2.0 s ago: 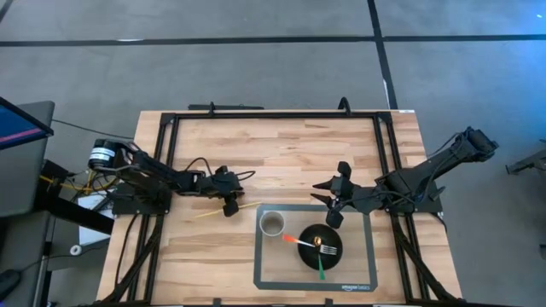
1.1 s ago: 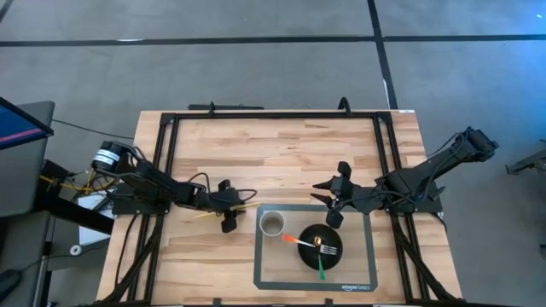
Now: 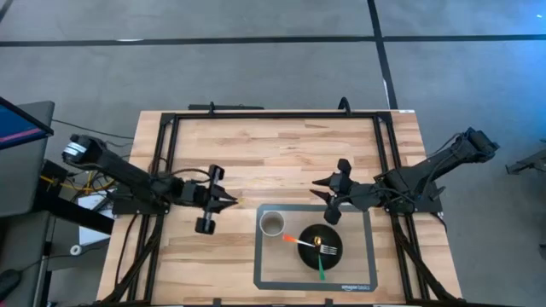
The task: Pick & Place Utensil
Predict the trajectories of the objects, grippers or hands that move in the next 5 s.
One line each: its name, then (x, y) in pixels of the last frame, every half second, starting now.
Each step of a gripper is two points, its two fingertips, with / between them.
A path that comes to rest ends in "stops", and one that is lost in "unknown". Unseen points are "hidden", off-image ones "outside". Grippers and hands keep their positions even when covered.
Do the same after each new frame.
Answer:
yellow chopstick: (224, 200) (262, 222) (283, 221) (288, 222) stops
robot's left gripper: (237, 201)/(237, 202) (274, 228)/(274, 229) (293, 222)/(292, 223) (295, 215)/(293, 223) (279, 202)/(276, 213) (236, 170)/(237, 175) (219, 170)/(219, 170) (221, 171)/(221, 171) (223, 171)/(223, 171) (224, 167)/(224, 167) (216, 164)/(216, 164)
robot's right gripper: (311, 191)/(313, 184) (309, 178)/(312, 172) (308, 183)/(310, 177) (308, 183)/(310, 177) (308, 183)/(310, 177) (310, 180)/(312, 173) (321, 180)/(322, 173) (331, 184)/(332, 177) (337, 191)/(337, 184) (340, 195)/(339, 188) (339, 197)/(338, 190)

